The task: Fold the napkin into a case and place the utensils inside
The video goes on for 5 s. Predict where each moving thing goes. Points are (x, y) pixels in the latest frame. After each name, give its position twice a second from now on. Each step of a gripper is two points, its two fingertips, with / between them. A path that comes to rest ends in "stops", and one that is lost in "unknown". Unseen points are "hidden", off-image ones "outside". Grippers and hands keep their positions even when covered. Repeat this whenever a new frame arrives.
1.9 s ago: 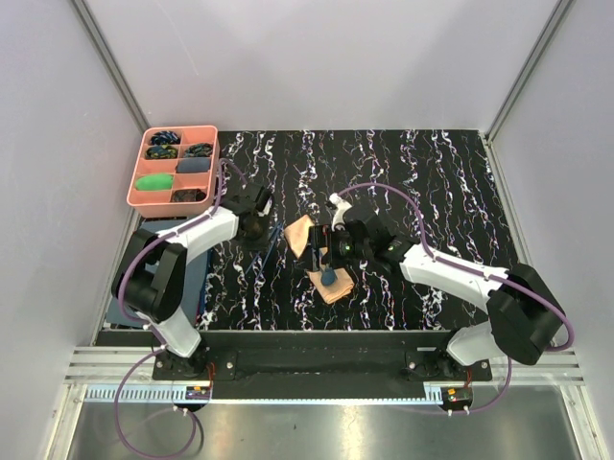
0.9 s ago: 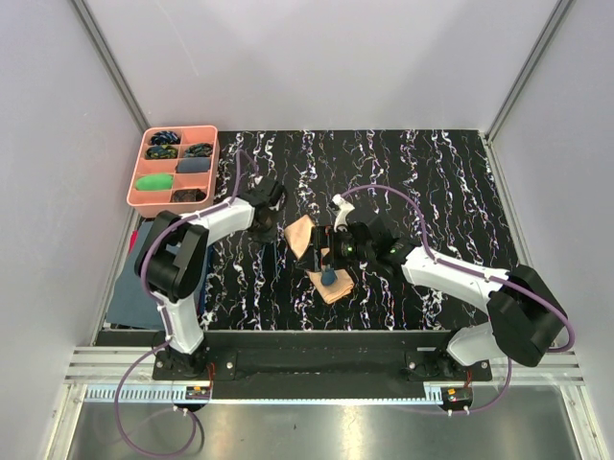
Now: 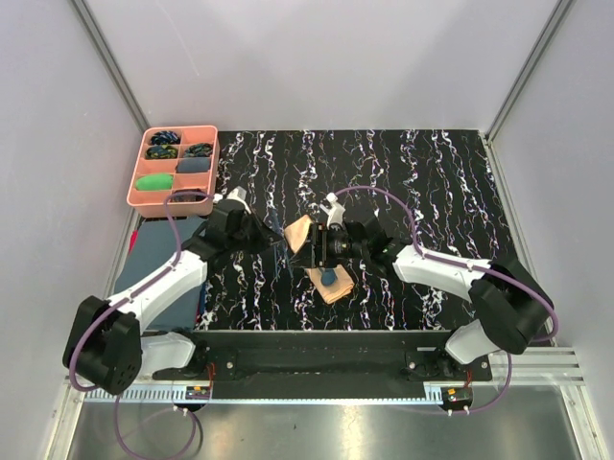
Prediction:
blue plastic fork: (283, 241) (288, 237) (297, 240) (321, 254) (331, 268) (330, 266) (325, 256) stops
robot's left gripper: (281, 238)/(281, 238) (287, 235)/(287, 235) (288, 236)/(288, 236) (292, 228)/(294, 227) (300, 234)/(300, 234) (302, 238)/(302, 238) (305, 242)/(305, 242) (306, 243)/(306, 243) (277, 235)/(285, 234) (272, 246)/(275, 246) (268, 246)/(268, 246)
robot's right gripper: (290, 263)/(302, 263) (293, 265)/(299, 265) (297, 266)/(297, 266) (337, 286)/(337, 286) (348, 297)/(348, 297) (344, 288)/(344, 288) (338, 276)/(338, 276) (333, 270)/(336, 269) (327, 259)/(342, 255) (337, 267)/(354, 263) (325, 268)/(344, 267)

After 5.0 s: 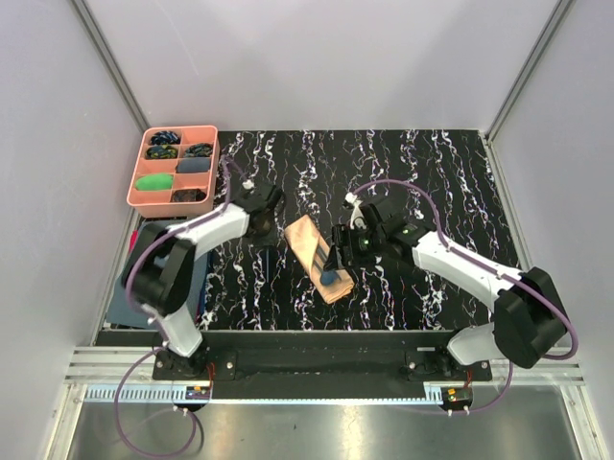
blue plastic knife: (267, 252) (290, 236) (296, 233) (301, 232) (302, 232) (319, 242) (341, 267) (336, 271) (331, 265) (327, 260) (322, 254)
robot's left gripper: (268, 246)/(268, 246) (290, 230)/(290, 230) (300, 224)/(300, 224) (300, 225)/(300, 225) (301, 225)/(301, 225) (290, 236)/(298, 230) (299, 242)/(302, 240) (296, 234)/(298, 233) (290, 235)/(292, 234) (290, 235)/(291, 235) (293, 245)/(294, 244)
robot's right gripper: (325, 268)/(344, 267) (307, 259)/(317, 262) (302, 255)/(307, 258) (304, 256)/(308, 258) (304, 258)/(304, 258) (321, 269)/(321, 269) (354, 291)/(354, 291) (350, 298)/(350, 298) (345, 298)/(345, 298) (334, 286)/(334, 286) (328, 277)/(328, 277)

